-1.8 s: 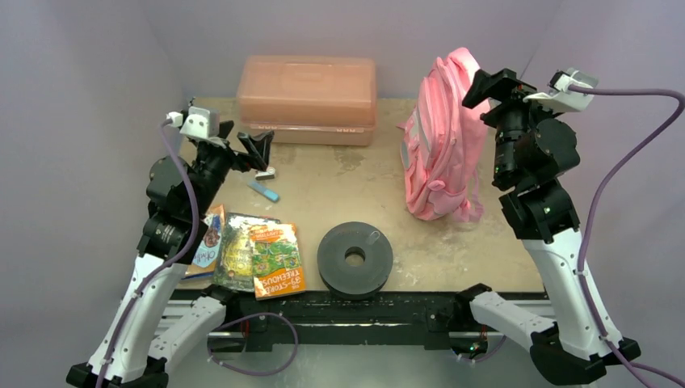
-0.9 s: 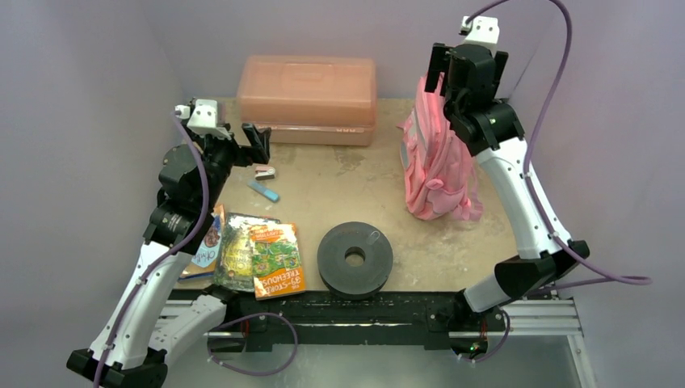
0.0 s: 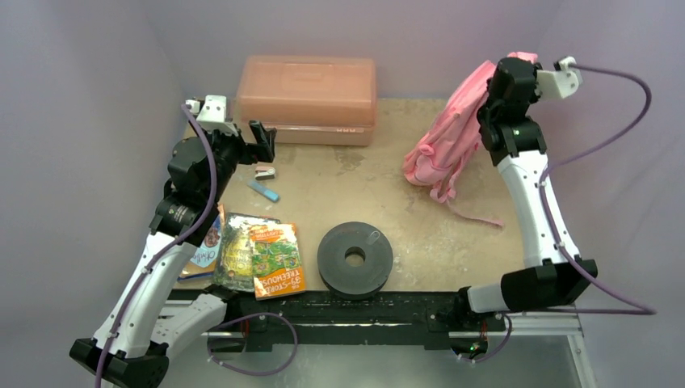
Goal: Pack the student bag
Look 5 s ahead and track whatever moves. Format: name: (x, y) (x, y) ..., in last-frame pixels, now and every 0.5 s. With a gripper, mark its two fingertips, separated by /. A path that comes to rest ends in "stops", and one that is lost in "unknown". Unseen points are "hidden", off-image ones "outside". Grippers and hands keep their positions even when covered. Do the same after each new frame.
pink backpack: (462, 123) (474, 137) (418, 177) (429, 183) (468, 181) (453, 157) (443, 148) (441, 145) (437, 151) (433, 158) (428, 164)
robot's left gripper: (237, 125)/(273, 128) (243, 125)/(278, 128) (259, 127)/(292, 129) (358, 192)/(380, 195) (414, 198)/(433, 199) (390, 157)/(412, 152) (373, 168)/(399, 169) (391, 183)/(416, 184) (385, 180)/(411, 180) (382, 181)/(405, 183) (412, 165)/(434, 186)
robot's right gripper: (513, 71)/(513, 73) (518, 137)/(518, 139) (485, 208)/(486, 210) (491, 210)/(491, 211) (498, 213)/(502, 219) (426, 200)/(434, 208) (393, 187)/(418, 191) (457, 165)/(477, 183) (448, 169)/(450, 171) (451, 169)/(451, 169) (446, 173)/(446, 174)

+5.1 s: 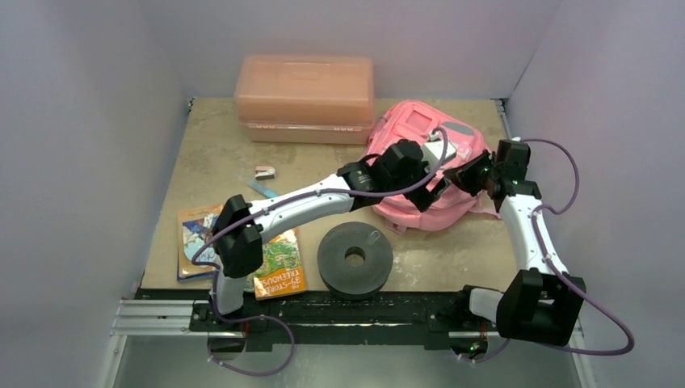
robot's left gripper: (419, 174)/(438, 195) (420, 175)/(438, 192) (437, 185)/(437, 185) (416, 177)/(441, 197) (422, 183)/(446, 207) (430, 184)/(450, 210) (424, 189)/(425, 190) (421, 178)/(421, 179) (423, 179)/(423, 179) stops
robot's right gripper: (446, 173)/(446, 173) (448, 171)/(448, 171) (450, 169)/(450, 169) (449, 172)/(449, 172) (450, 171)/(450, 171) (452, 171)/(452, 171) (455, 156)/(468, 168) (484, 177)/(494, 191) (479, 175)/(480, 181) (483, 168)/(483, 174) (486, 169)/(486, 173)

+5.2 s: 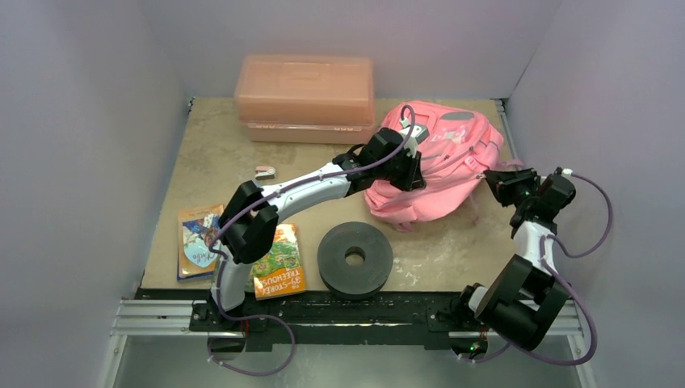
pink backpack: (433, 161) (433, 162) (436, 162) (431, 162) (423, 165) (423, 166) (431, 180) (442, 199) (449, 205) (452, 201) (454, 198)
robot's left gripper: (425, 184)/(425, 184) (425, 185)/(426, 185) (432, 180)/(432, 180) (412, 183)/(432, 189) (371, 171)/(395, 177) (351, 191)/(363, 184) (381, 190)/(381, 190) (383, 193)/(385, 191) (367, 201)/(375, 194) stops
robot's right gripper: (487, 171)/(487, 174) (488, 174)/(488, 174) (460, 175)/(460, 175) (445, 192)/(445, 192) (442, 193)/(442, 193) (444, 198)/(444, 198) (437, 207)/(437, 207) (396, 214)/(396, 214) (393, 200)/(393, 200) (391, 187)/(391, 187) (391, 185)/(391, 185)

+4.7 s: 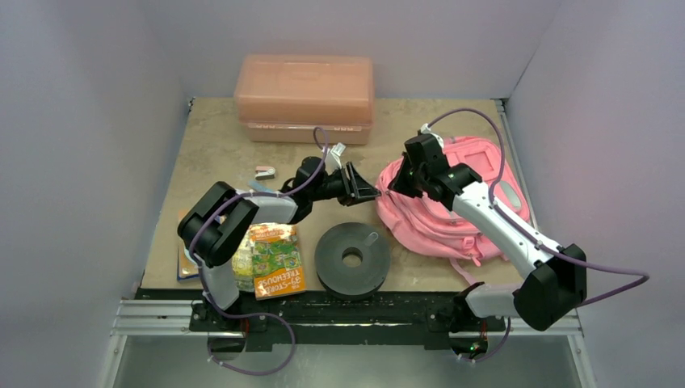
pink backpack: (454, 198) (454, 198) (451, 198) (446, 197) (444, 195) (441, 193) (439, 191) (442, 186) (443, 174) (457, 185) (458, 190)
robot's left gripper: (375, 197)/(380, 194) (369, 202)/(379, 196) (381, 200)/(381, 200) (377, 199)/(378, 199) (378, 200)/(378, 201) (373, 200)/(373, 201) (373, 196)/(374, 196) (380, 197)/(380, 197) (390, 199)/(391, 199) (368, 214)/(381, 222) (377, 185)/(391, 183)
robot's right gripper: (391, 185)/(391, 185) (391, 185)/(391, 185) (387, 179)/(387, 179) (387, 169)/(387, 169) (383, 169)/(383, 169) (377, 159)/(377, 159) (379, 153)/(379, 153) (371, 151)/(371, 151) (380, 153)/(380, 153) (405, 172)/(405, 172) (410, 182)/(410, 182)

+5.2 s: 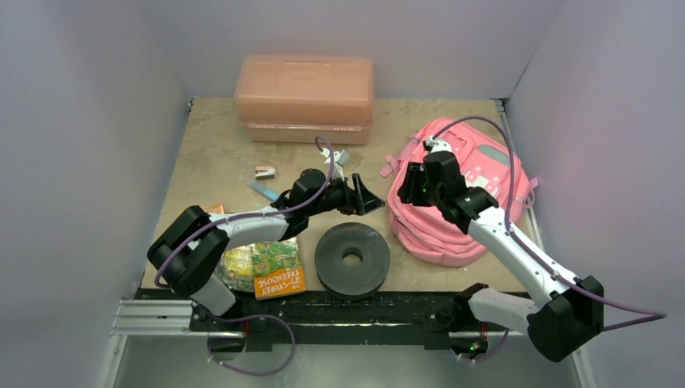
pink backpack: (458, 192) (458, 194) (458, 194) (458, 194) (458, 194) (457, 195) (454, 195) (455, 190) (458, 182) (462, 174) (461, 173)
robot's left gripper: (369, 200)/(383, 202) (380, 194)/(392, 197) (378, 203)/(388, 205) (375, 202)/(385, 207) (394, 209)/(399, 215) (395, 208)/(395, 208) (392, 178)/(392, 178) (387, 163)/(392, 164) (347, 151)/(368, 148) (275, 208)/(302, 201) (245, 257)/(270, 241)
robot's right gripper: (399, 191)/(411, 192) (404, 210)/(421, 211) (397, 221)/(408, 220) (404, 214)/(404, 214) (403, 211)/(403, 211) (406, 210)/(406, 210) (410, 203)/(410, 203) (410, 187)/(410, 187) (425, 144)/(425, 144) (409, 144)/(415, 144) (328, 178)/(346, 172)

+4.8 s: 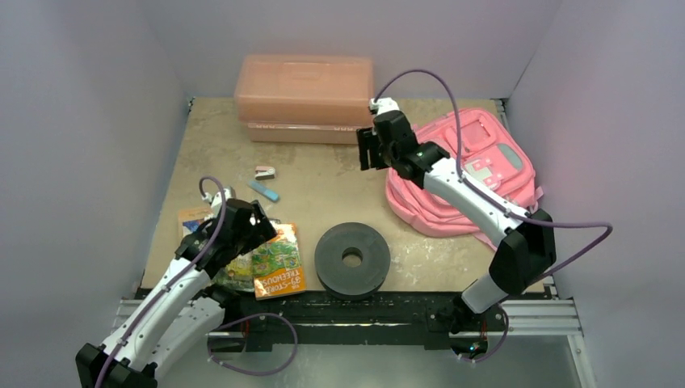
orange and green book: (276, 260) (276, 260) (280, 256) (281, 248) (281, 238) (290, 236) (295, 236) (314, 192) (317, 182) (295, 191) (262, 193)
robot's left gripper: (245, 246)/(273, 230) (248, 255)/(268, 241) (256, 250)/(263, 245) (260, 235)/(260, 235) (266, 222)/(266, 222) (278, 220)/(278, 220) (254, 202)/(280, 203) (276, 206)/(293, 196) (299, 192)/(302, 190) (261, 197)/(265, 195) (249, 206)/(253, 204)
robot's right gripper: (363, 156)/(384, 152) (295, 224)/(309, 219) (287, 240)/(299, 236) (285, 235)/(299, 230) (300, 193)/(313, 182) (308, 218)/(312, 209) (309, 211)/(310, 211) (348, 165)/(348, 168) (350, 168)/(349, 171) (352, 156)/(378, 158) (377, 184)/(397, 175)

